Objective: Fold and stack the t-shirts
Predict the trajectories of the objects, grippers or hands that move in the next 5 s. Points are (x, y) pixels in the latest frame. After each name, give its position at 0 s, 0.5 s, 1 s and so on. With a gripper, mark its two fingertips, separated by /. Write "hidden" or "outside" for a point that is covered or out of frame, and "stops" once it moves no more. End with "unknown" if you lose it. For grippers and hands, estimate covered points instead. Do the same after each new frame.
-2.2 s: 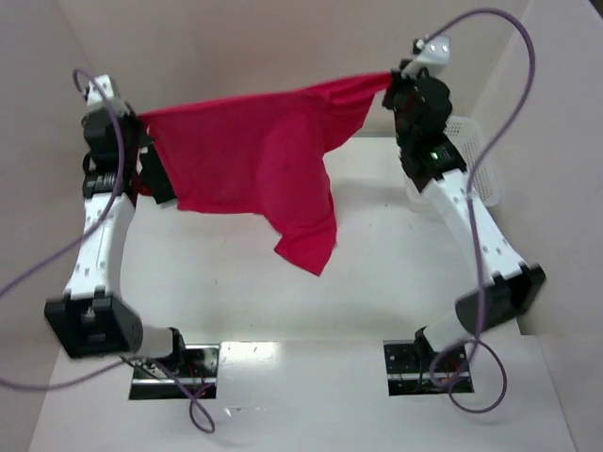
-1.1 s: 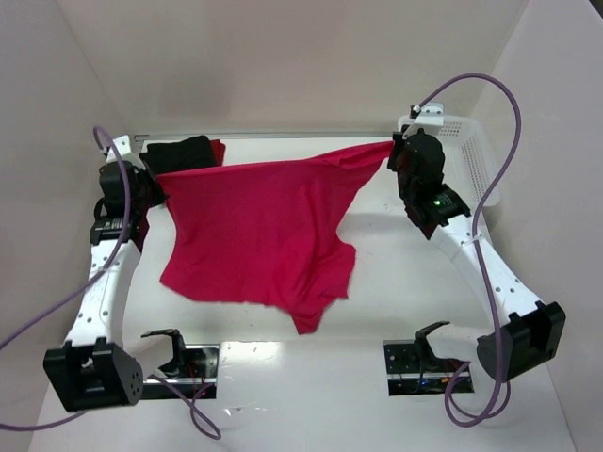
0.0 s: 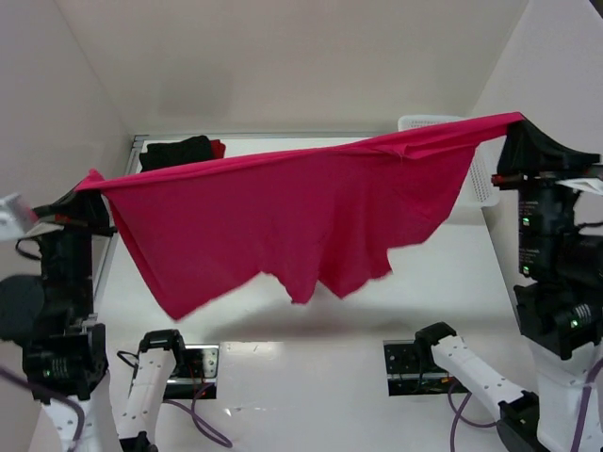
crimson t-shirt: (286, 207) (275, 217) (263, 226) (257, 226) (252, 222) (248, 217) (245, 227) stops
robot's left gripper: (93, 170)/(93, 170) (159, 191)/(159, 191) (168, 186)/(168, 186) (161, 159)/(161, 159) (155, 161)/(155, 161) (157, 167)/(157, 167) (157, 174)/(157, 174) stops
robot's right gripper: (514, 106)/(514, 106) (401, 157)/(401, 157) (382, 157)/(382, 157) (367, 130)/(367, 130) (352, 132)/(352, 132) (337, 131)/(337, 131) (291, 207)/(291, 207) (311, 180)/(338, 176) (314, 165)/(335, 165) (306, 167)/(324, 169) (303, 176)/(320, 178)

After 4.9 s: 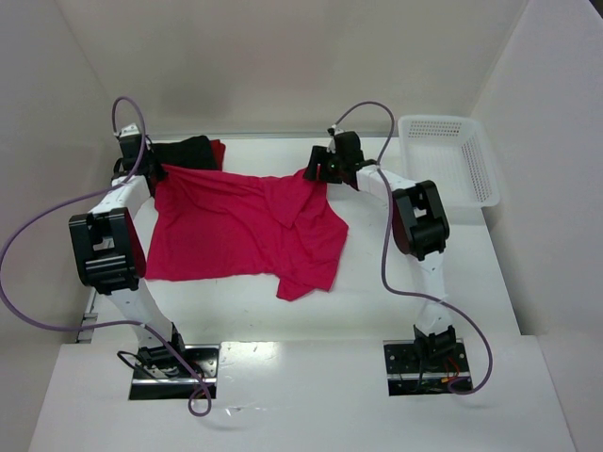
crimson t-shirt: (246, 227) (245, 226) (241, 201) (256, 134) (269, 145) (281, 164) (271, 137) (289, 161) (289, 216) (285, 233) (283, 207)
robot's left gripper: (156, 173)/(156, 173) (155, 173)/(155, 173) (139, 159)/(139, 159) (123, 117)/(123, 117) (91, 94)/(91, 94) (114, 101)/(114, 101) (116, 102)/(116, 102) (123, 115)/(123, 115) (59, 157)/(59, 157) (151, 154)/(151, 154) (182, 195)/(182, 195)
robot's right gripper: (303, 177)/(319, 178) (307, 169)/(308, 169) (327, 133)/(327, 133) (392, 57)/(392, 57) (422, 97)/(422, 97) (424, 94)/(424, 94) (435, 80)/(435, 80) (440, 94)/(440, 94) (534, 120)/(534, 120) (420, 140)/(420, 140) (385, 180)/(385, 180)

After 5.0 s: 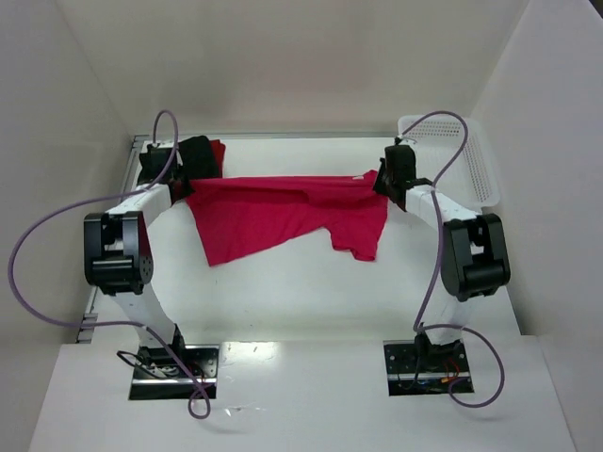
crimson t-shirt: (284, 211) (274, 170) (300, 186) (297, 244) (292, 247) (285, 233) (285, 217) (281, 212) stops
robot's left gripper: (184, 190)/(184, 190) (161, 128)/(161, 128) (107, 165)/(107, 165) (154, 181)/(154, 181) (183, 202)/(183, 202) (188, 171)/(188, 171) (193, 157)/(193, 157) (192, 151)/(192, 151) (183, 151)/(190, 148) (168, 142)/(189, 135) (177, 150)/(196, 145)
robot's right gripper: (381, 184)/(381, 184) (395, 119)/(395, 119) (478, 143)/(478, 143) (418, 168)/(418, 168) (388, 195)/(388, 195) (370, 172)/(370, 172) (370, 155)/(370, 155) (367, 157)/(367, 157) (362, 153)/(369, 155) (350, 142)/(374, 148) (345, 151)/(368, 155)

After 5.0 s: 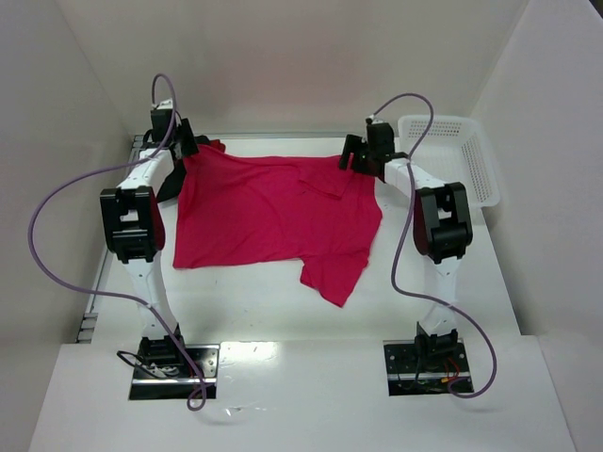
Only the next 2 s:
robot's right gripper: (338, 165)/(359, 169) (330, 181)/(350, 186) (332, 183)/(350, 188) (329, 190)/(345, 194) (327, 192)/(341, 196)

